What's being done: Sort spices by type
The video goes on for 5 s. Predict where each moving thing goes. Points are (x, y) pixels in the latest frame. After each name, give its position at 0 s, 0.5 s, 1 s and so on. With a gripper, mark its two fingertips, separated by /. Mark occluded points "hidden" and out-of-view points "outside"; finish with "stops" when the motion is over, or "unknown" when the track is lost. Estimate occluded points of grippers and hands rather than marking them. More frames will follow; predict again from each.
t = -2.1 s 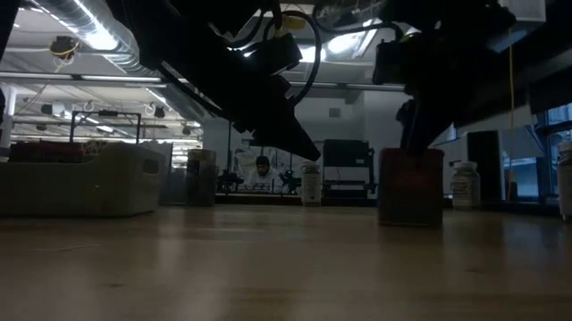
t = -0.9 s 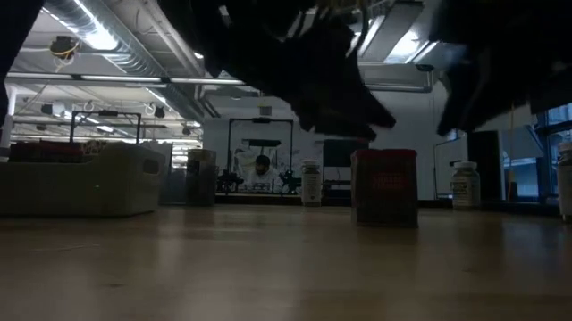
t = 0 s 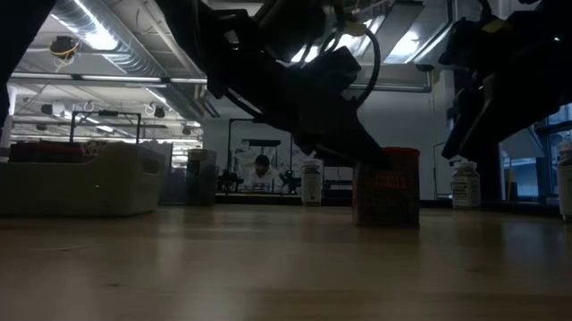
red spice tin: (386, 186) (353, 139) (246, 86) (149, 90) (105, 114) (100, 136) (95, 158) hidden hidden hidden hidden
robot's left gripper: (376, 168)/(385, 165) (341, 118)/(351, 112) (234, 72)/(244, 68) (141, 61)/(153, 61) (99, 95)/(114, 96) (97, 119)/(112, 119) (96, 145)/(114, 144) (87, 153)/(109, 157) (92, 118)/(112, 120) (147, 85)/(161, 77) (185, 107)/(197, 97)
robot's right gripper: (460, 156)/(445, 157) (429, 150)/(424, 150) (408, 163)/(407, 159) (405, 161)/(405, 157) (404, 160)/(404, 157) (408, 163)/(406, 161) (406, 161)/(405, 159) (406, 161)/(405, 159) (425, 169)/(415, 171) (430, 167)/(418, 171) (430, 112)/(428, 110)

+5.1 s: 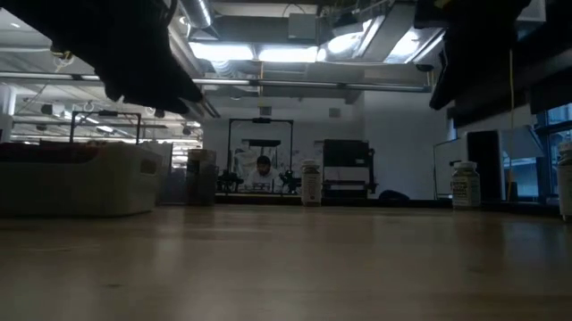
glass spice jar with white cap: (568, 181) (568, 181) (568, 181) (568, 181) (568, 181) (568, 181) (568, 181) (550, 177) (475, 155) (401, 133) (353, 119)
robot's left gripper: (189, 110)/(202, 99) (193, 113)/(206, 103) (195, 116)/(209, 106) (194, 116)/(209, 107) (194, 116)/(208, 108) (193, 118)/(206, 111) (192, 119)/(205, 112) (192, 119)/(205, 112) (202, 114)/(212, 106) (246, 108)/(253, 92) (292, 117)/(292, 116)
robot's right gripper: (435, 110)/(434, 107) (490, 106)/(497, 106) (537, 131)/(551, 127) (569, 154)/outside (561, 156)/outside (566, 147)/outside outside outside (470, 137)/(472, 144) (401, 109)/(394, 121) (370, 98)/(360, 112)

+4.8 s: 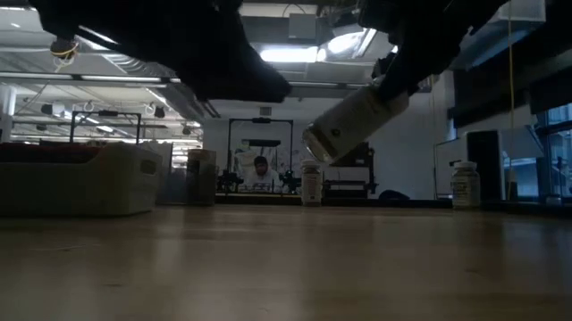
glass spice jar with white cap: (356, 120) (348, 118) (330, 139) (349, 161) (348, 170) (346, 171) (346, 172) (346, 172) (346, 172) (346, 171) (234, 119)
robot's left gripper: (285, 99)/(290, 94) (294, 135)/(295, 134) (296, 152)/(296, 152) (241, 128)/(241, 128) (244, 131)/(244, 131) (253, 124)/(255, 122) (293, 99)/(300, 73) (346, 109)/(361, 89) (357, 146)/(368, 132) (359, 137)/(367, 126) (315, 55)/(319, 28)
robot's right gripper: (375, 102)/(365, 116) (359, 92)/(352, 106) (328, 100)/(323, 115) (343, 134)/(337, 142) (343, 147)/(336, 149) (343, 134)/(333, 140) (425, 115)/(403, 126) (431, 158)/(415, 169) (423, 154)/(411, 165) stops

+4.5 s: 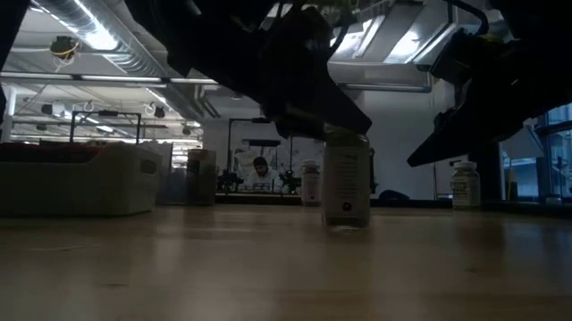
glass spice jar with white cap: (346, 171) (234, 119) (121, 67) (31, 25) hidden hidden hidden hidden hidden hidden hidden
robot's left gripper: (359, 137)/(367, 126) (315, 55)/(319, 28) outside outside outside outside outside outside outside outside (114, 48)/(114, 21)
robot's right gripper: (420, 154)/(409, 165) (418, 154)/(409, 164) (411, 153)/(406, 162) (409, 152)/(405, 161) (407, 151)/(405, 159) (405, 151)/(404, 158) (403, 150)/(403, 157) (400, 148)/(403, 155) (400, 148)/(403, 155) (401, 149)/(403, 155) (396, 140)/(397, 146)

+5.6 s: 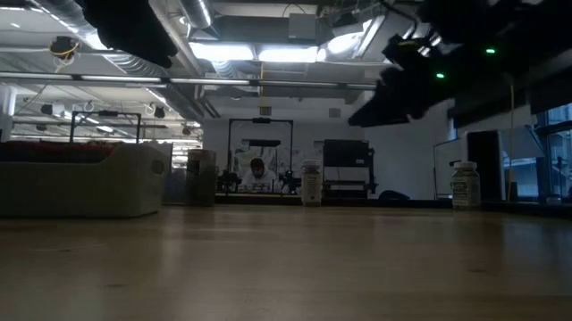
glass spice jar with white cap: (311, 183) (311, 183) (311, 183) (311, 183) (313, 183) (314, 181) (302, 169) (271, 148) (254, 141) (247, 161) (237, 168)
robot's left gripper: (172, 63)/(176, 53) (155, 121)/(158, 116) (158, 128)/(162, 124) (157, 128)/(162, 124) (158, 127)/(162, 124) (158, 127)/(163, 123) (161, 124)/(166, 119) (158, 119)/(161, 110) (146, 112)/(144, 99) stops
robot's right gripper: (348, 123)/(360, 126) (327, 104)/(339, 110) (300, 121)/(316, 125) (301, 151)/(319, 152) (302, 170)/(320, 170) (307, 173)/(319, 172) (291, 153)/(300, 152) (258, 128)/(265, 131) (243, 109)/(243, 120) (227, 124)/(228, 136) (226, 103)/(230, 124)

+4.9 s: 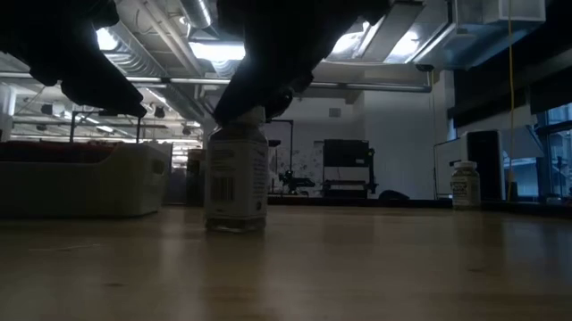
glass spice jar with white cap: (237, 168) (237, 168) (237, 168) (236, 166) (234, 161) (232, 157) (130, 36) (7, 11) hidden hidden hidden
robot's left gripper: (145, 112)/(141, 100) (158, 102)/(156, 86) (207, 77)/(194, 38) (263, 103)/(255, 78) (262, 141)/(251, 125) (257, 125)/(246, 114) (174, 5)/outside outside outside outside outside
robot's right gripper: (219, 118)/(224, 135) (298, 60)/(292, 82) (361, 172)/(355, 164) (390, 224)/(386, 207) (382, 225)/(381, 208) (377, 222)/(377, 205) (371, 219)/(372, 204) (364, 217)/(367, 203) (345, 209)/(353, 200) (338, 206)/(348, 198) (339, 206)/(348, 198)

